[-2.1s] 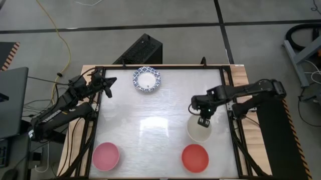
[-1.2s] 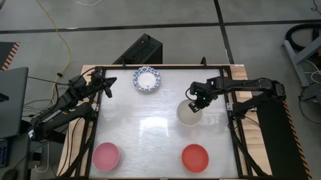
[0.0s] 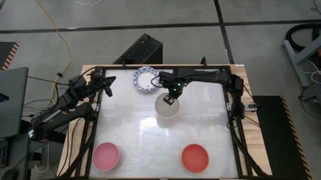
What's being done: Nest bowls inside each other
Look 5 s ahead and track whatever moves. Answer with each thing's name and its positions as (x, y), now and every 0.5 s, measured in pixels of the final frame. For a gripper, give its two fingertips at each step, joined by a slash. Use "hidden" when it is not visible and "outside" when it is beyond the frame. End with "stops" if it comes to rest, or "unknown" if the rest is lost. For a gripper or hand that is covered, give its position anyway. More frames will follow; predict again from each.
beige bowl: (167, 106) (159, 97) (152, 88) (147, 81) (144, 79) (146, 77) (148, 78) stops
robot's right gripper: (173, 99)/(173, 98) (167, 95)/(167, 95) (157, 85)/(157, 85) (153, 75)/(153, 75) (149, 75)/(149, 75) (154, 72)/(154, 72) (155, 73)/(155, 73) (156, 74)/(156, 74) (157, 74)/(157, 74) (155, 75)/(156, 74) (154, 75)/(156, 73)

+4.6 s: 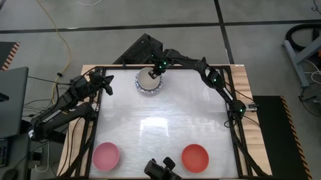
robot's left gripper: (114, 76)/(114, 76) (114, 76)/(114, 76) (114, 76)/(114, 76) (114, 76)/(114, 76) (115, 77)/(115, 77) (116, 78)/(116, 78) (116, 78)/(116, 78) (121, 88)/(121, 88) (117, 103)/(117, 103) (118, 126)/(118, 126) (109, 141)/(109, 141)
robot's right gripper: (155, 75)/(156, 74) (154, 75)/(156, 73) (153, 71)/(156, 69) (152, 73)/(152, 72) (163, 91)/(163, 91) (168, 98)/(168, 98) (185, 101)/(185, 101) (199, 120)/(199, 120) stops

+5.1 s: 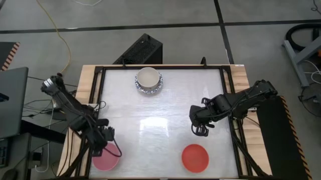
pink bowl: (106, 156) (106, 156) (106, 156) (109, 150) (113, 143) (118, 135) stops
robot's left gripper: (107, 143)/(107, 143) (102, 156)/(102, 156) (109, 153)/(109, 153) (116, 144)/(116, 144) (120, 133)/(120, 133) (129, 119)/(129, 119) (114, 117)/(115, 117) (111, 117)/(114, 121) (111, 120)/(114, 124) (112, 122)/(115, 126) (113, 126)/(115, 130)
robot's right gripper: (198, 120)/(198, 120) (197, 119)/(197, 119) (197, 119)/(197, 119) (197, 119)/(197, 119) (197, 117)/(197, 117) (194, 113)/(194, 113) (185, 108)/(185, 108) (184, 107)/(184, 106) stops

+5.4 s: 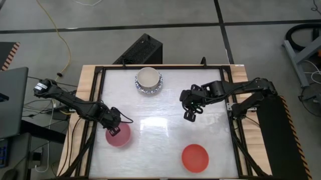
pink bowl: (118, 134) (130, 121) (139, 106) (144, 93) (144, 85) (146, 77) (150, 70) (156, 65) (156, 60) stops
robot's left gripper: (114, 126)/(114, 126) (123, 120)/(123, 120) (135, 100)/(135, 100) (137, 87)/(137, 87) (138, 79)/(138, 79) (133, 69)/(133, 69) (136, 62)/(136, 62) (144, 57)/(144, 57) (144, 53)/(144, 53) (145, 53)/(145, 53) (147, 54)/(147, 55)
robot's right gripper: (183, 106)/(183, 106) (179, 97)/(179, 97) (178, 87)/(178, 87) (173, 83)/(173, 83) (164, 81)/(164, 80) (159, 74)/(161, 72) (156, 72)/(161, 67) (162, 68)/(168, 63) (164, 61)/(170, 57) (166, 58)/(171, 55) (170, 56)/(170, 56)

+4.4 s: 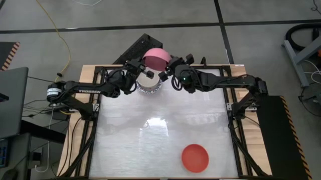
pink bowl: (157, 60) (157, 61) (157, 62) (157, 63) (158, 64) (162, 66) (168, 80) (164, 89) (152, 83) (148, 79) (148, 74)
robot's left gripper: (144, 53)/(144, 53) (147, 54)/(147, 54) (147, 55)/(151, 58) (145, 57)/(150, 60) (144, 60)/(148, 64) (143, 65)/(147, 69) (129, 69)/(133, 73) (123, 78)/(126, 81) (118, 81)/(122, 84) (117, 83)/(121, 85) (116, 81)/(120, 84)
robot's right gripper: (166, 58)/(171, 55) (170, 56)/(170, 56) (169, 57)/(169, 56) (169, 54)/(170, 54) (169, 54)/(170, 54) (172, 57)/(173, 57) (176, 73)/(176, 73) (170, 85)/(170, 85) (157, 82)/(157, 82) (152, 75)/(152, 75) (154, 69)/(155, 69)

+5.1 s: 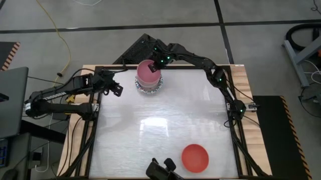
robot's right gripper: (154, 69)/(154, 69) (153, 73)/(153, 73) (154, 71)/(154, 71) (154, 74)/(154, 73) (153, 75)/(154, 74) (150, 74)/(154, 72) (150, 71)/(154, 69) (150, 71)/(153, 68) (152, 64)/(155, 61) (153, 61)/(153, 61) (153, 67)/(153, 67)

